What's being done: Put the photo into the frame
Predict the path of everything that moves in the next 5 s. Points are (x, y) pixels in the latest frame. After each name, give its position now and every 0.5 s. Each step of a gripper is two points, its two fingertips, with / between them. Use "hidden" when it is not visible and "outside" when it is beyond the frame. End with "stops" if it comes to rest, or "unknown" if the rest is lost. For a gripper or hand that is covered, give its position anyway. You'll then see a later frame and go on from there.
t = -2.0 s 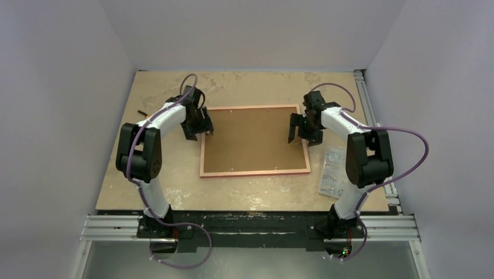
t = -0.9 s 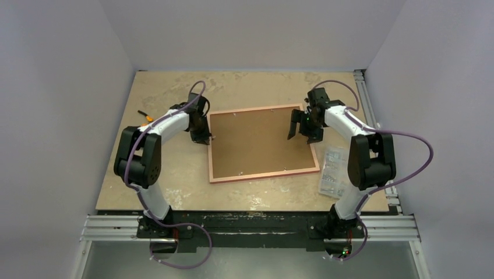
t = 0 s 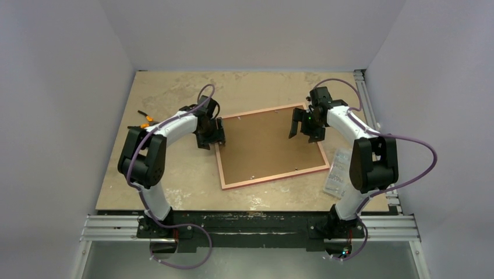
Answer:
pink picture frame with photo: (267, 143) (267, 143) (267, 143) (267, 143) (263, 144) (250, 144) (242, 144) (241, 140) (240, 135) (234, 131) (226, 127)
robot's left gripper: (211, 148)/(224, 145) (216, 143)/(221, 142) (216, 143)/(218, 142) (204, 155)/(218, 149) (202, 158)/(218, 153) (210, 165)/(227, 163) (218, 162)/(237, 167) (235, 160)/(253, 174) (244, 162)/(257, 181) (243, 156)/(249, 163) (237, 152)/(239, 155)
robot's right gripper: (291, 137)/(308, 141) (291, 137)/(308, 141) (292, 137)/(309, 141) (304, 132)/(323, 138) (303, 141)/(321, 148) (279, 153)/(296, 155) (286, 160)/(300, 161) (294, 165)/(294, 165) (293, 146)/(293, 146) (292, 148)/(292, 148) (280, 138)/(295, 140)

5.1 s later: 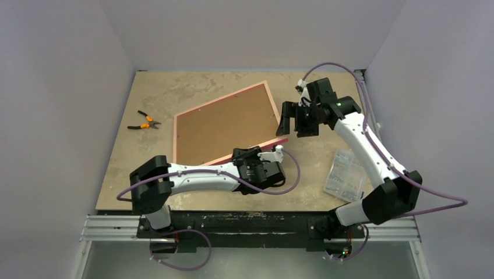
pink picture frame with photo: (225, 126) (215, 126) (210, 127) (214, 136) (209, 142) (203, 148) (199, 151) (204, 139) (221, 128) (234, 125) (240, 130)
robot's left gripper: (236, 150)/(238, 153) (220, 141)/(223, 144) (207, 149)/(210, 152) (215, 160)/(218, 165) (215, 161)/(218, 165) (211, 157)/(214, 162) (206, 143)/(226, 160) (197, 134)/(221, 150) (206, 148)/(229, 160) (225, 165)/(248, 174) (239, 173)/(260, 180)
robot's right gripper: (279, 133)/(296, 135) (289, 105)/(308, 97) (276, 134)/(283, 108) (264, 155)/(262, 128) (255, 151)/(253, 135) (254, 148)/(254, 144) (256, 152)/(256, 147) (257, 142)/(257, 138) (267, 123)/(269, 122) (285, 124)/(288, 124) (292, 135)/(297, 138)

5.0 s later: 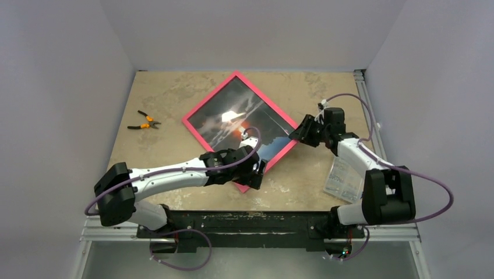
pink picture frame with photo: (241, 130) (244, 136) (244, 136) (237, 134) (236, 143) (238, 150) (241, 148) (245, 146) (254, 145) stops
robot's left gripper: (239, 173)/(260, 181) (237, 169)/(257, 174) (228, 168)/(249, 172) (215, 161)/(236, 165) (206, 159)/(228, 163) (191, 165)/(212, 163) (180, 169)/(200, 161) (193, 171)/(211, 164) (232, 194)/(252, 192) (232, 187)/(253, 185) (210, 151)/(232, 148)
robot's right gripper: (292, 136)/(298, 139) (296, 142)/(313, 148) (278, 156)/(295, 163) (276, 151)/(287, 155) (284, 143)/(285, 144) (291, 134)/(307, 135) (283, 155)/(300, 158) (277, 142)/(293, 145) (277, 110)/(294, 112) (287, 121)/(307, 125) (290, 160)/(308, 165)

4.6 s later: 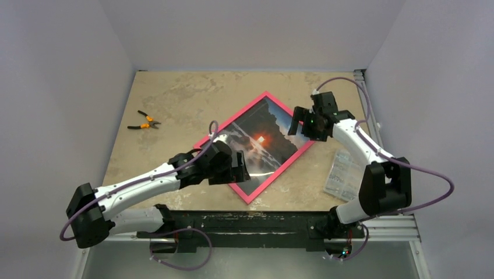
pink picture frame with photo: (255, 146) (255, 146) (254, 147) (254, 149) (257, 144) (260, 136) stops
robot's left gripper: (227, 180)/(248, 178) (207, 149)/(229, 147) (203, 155)/(225, 152) (204, 158)/(226, 155) (207, 165)/(229, 163) (210, 166)/(232, 164) (211, 167)/(232, 164) (207, 155)/(222, 149) (173, 142)/(192, 139) (161, 148)/(182, 144) (157, 141)/(179, 137)
robot's right gripper: (290, 133)/(309, 138) (288, 163)/(304, 167) (285, 159)/(295, 160) (291, 142)/(293, 142) (299, 134)/(301, 135) (296, 129)/(298, 129) (286, 118)/(304, 119) (292, 124)/(311, 127) (304, 133)/(324, 134) (312, 146)/(334, 148) (315, 136)/(336, 139)

